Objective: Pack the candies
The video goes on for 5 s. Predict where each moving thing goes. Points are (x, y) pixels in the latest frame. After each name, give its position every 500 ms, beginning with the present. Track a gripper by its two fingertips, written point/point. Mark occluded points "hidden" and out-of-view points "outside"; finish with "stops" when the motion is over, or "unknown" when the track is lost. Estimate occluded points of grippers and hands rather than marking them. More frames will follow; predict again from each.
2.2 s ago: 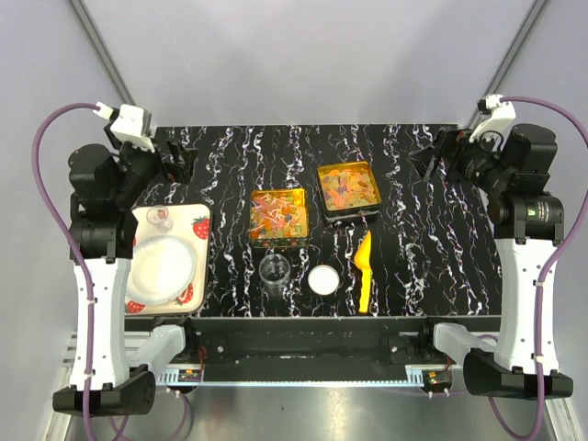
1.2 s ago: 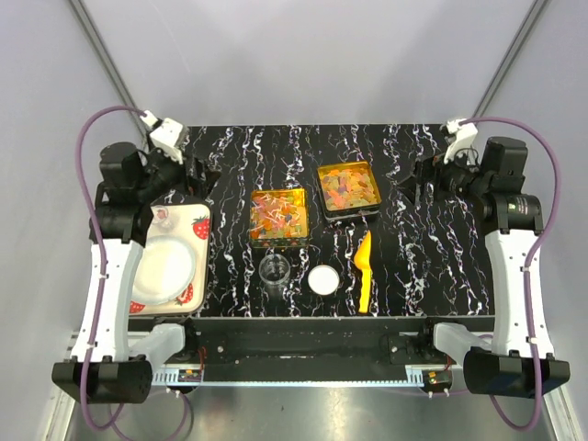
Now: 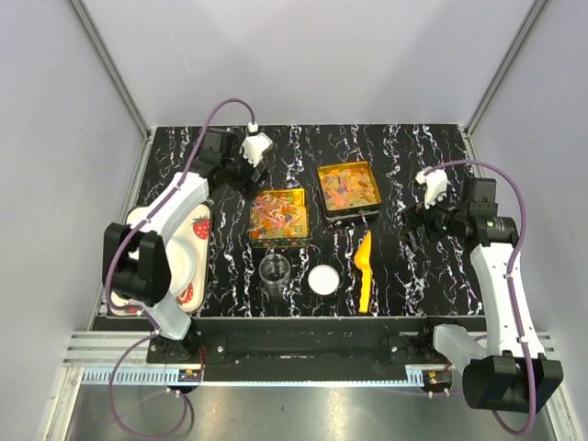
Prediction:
gold tin of lollipops: (278, 218) (278, 218) (278, 218) (279, 213) (275, 193) (269, 179) (267, 176) (264, 173) stops
yellow plastic scoop: (364, 269) (364, 269) (364, 269) (364, 269) (364, 269) (364, 269) (364, 269) (364, 269) (371, 264) (380, 256) (380, 249)
left gripper: (247, 198)/(263, 188) (256, 203)/(272, 192) (265, 198)/(277, 190) (272, 194)/(279, 186) (266, 179)/(267, 172) (258, 172)/(258, 162) (256, 178)/(262, 163) (254, 185)/(266, 163) (251, 188)/(265, 165) (248, 190)/(262, 166) (254, 202)/(268, 174)
right gripper: (400, 236)/(414, 251) (400, 238)/(414, 252) (400, 238)/(414, 252) (400, 237)/(414, 251) (399, 235)/(414, 249) (393, 237)/(408, 249) (382, 245)/(398, 252) (371, 252)/(388, 254) (366, 253)/(381, 251) (365, 250)/(376, 246) (364, 246)/(373, 240)

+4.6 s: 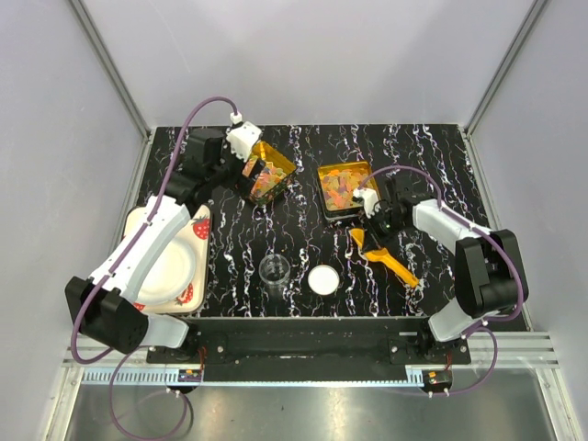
yellow plastic scoop: (381, 255) (379, 248) hidden hidden hidden hidden hidden (337, 209) (336, 211) stops
left gripper: (248, 190)/(262, 166) (254, 203)/(269, 174) (280, 196)/(292, 183) (302, 190)/(310, 190) (303, 191)/(310, 189) (304, 191)/(310, 187) (304, 191)/(310, 186) (306, 196)/(310, 192) (303, 198)/(307, 195) (302, 200)/(306, 196) (300, 204)/(308, 201)
right gripper: (365, 250)/(376, 245) (364, 245)/(373, 240) (348, 233)/(355, 227) (333, 223)/(339, 217) (326, 224)/(331, 217) (318, 225)/(324, 218) (316, 227)/(321, 219) (343, 221)/(348, 214) stops

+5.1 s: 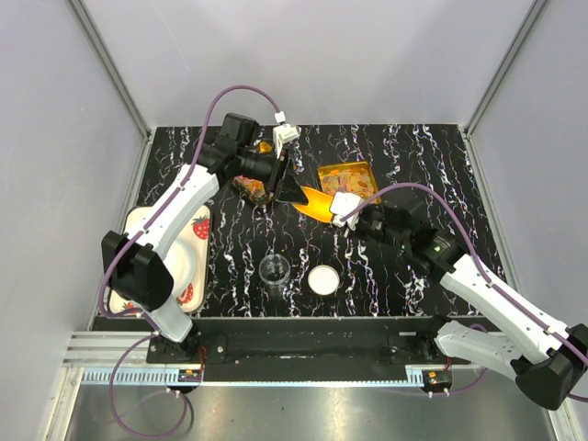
gold tin of lollipops: (263, 173) (263, 173) (263, 173) (263, 173) (263, 173) (263, 173) (263, 173) (263, 173) (263, 179) (262, 193) (260, 211)
yellow plastic scoop: (334, 213) (333, 215) (338, 203) (354, 192) (359, 193) (358, 197) (357, 198) (356, 199) stops
left gripper: (300, 204)/(309, 201) (281, 187)/(292, 184) (249, 172)/(263, 164) (232, 157)/(245, 148) (232, 158)/(243, 149) (235, 164)/(244, 155) (237, 169)/(244, 162) (235, 169)/(242, 164) (232, 176)/(238, 173) (227, 193)/(234, 189) (223, 210)/(230, 206)
right gripper: (345, 225)/(350, 218) (345, 226)/(349, 218) (348, 214)/(353, 207) (362, 205)/(367, 198) (365, 206)/(371, 200) (364, 209)/(370, 203) (364, 211)/(369, 204) stops

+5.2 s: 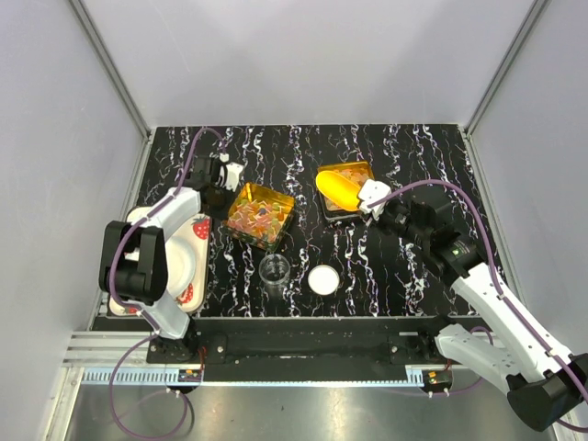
left gripper: (221, 215)/(229, 211) (222, 220)/(231, 215) (229, 199)/(240, 194) (240, 191)/(251, 192) (243, 196)/(253, 196) stops

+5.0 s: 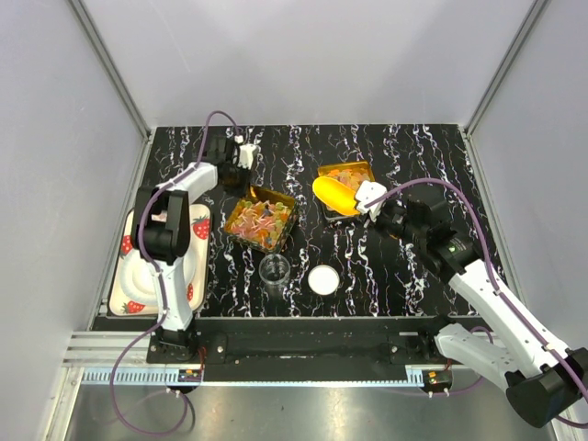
gold tin of lollipops: (262, 220) (266, 211) (267, 212) (267, 212) (264, 211) (262, 207) (261, 205) (261, 204) (259, 202) (254, 198) (255, 198)
left gripper: (243, 194)/(249, 194) (245, 191)/(251, 190) (249, 192)/(255, 191) (249, 192)/(255, 191) (242, 193)/(248, 191) (238, 191)/(243, 188) (236, 190)/(242, 187) (236, 188)/(242, 186) (234, 186)/(239, 183) (227, 182)/(233, 178) (229, 183)/(235, 179)

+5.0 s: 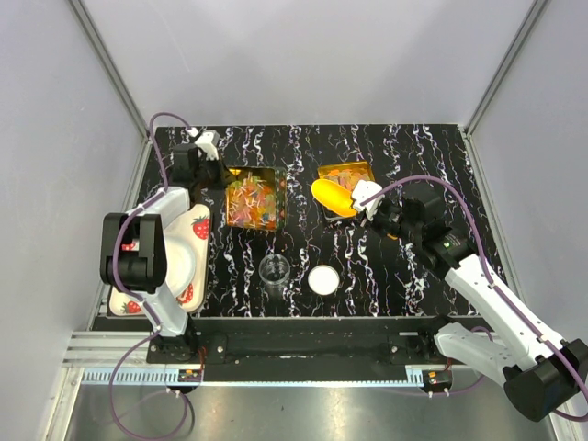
gold tin of lollipops: (255, 198) (254, 197) (252, 196) (249, 199) (251, 203) (255, 207) (257, 208) (259, 209) stops
yellow plastic scoop: (351, 209) (351, 209) (351, 209) (348, 197) (327, 179) (304, 174) (283, 192) (278, 198) (274, 202) hidden hidden
left gripper: (230, 183)/(235, 179) (227, 182)/(233, 179) (225, 182)/(230, 179) (221, 184)/(226, 182) (224, 186)/(230, 185) (232, 186)/(238, 186) (236, 186)/(241, 187) stops
right gripper: (362, 220)/(367, 213) (362, 220)/(367, 213) (362, 220)/(366, 213) (357, 208)/(362, 201) (331, 186)/(336, 180) (304, 178)/(306, 171) (283, 196)/(281, 189) (277, 202)/(274, 195) (272, 207)/(269, 201) (269, 210)/(266, 203) (266, 212)/(263, 206)

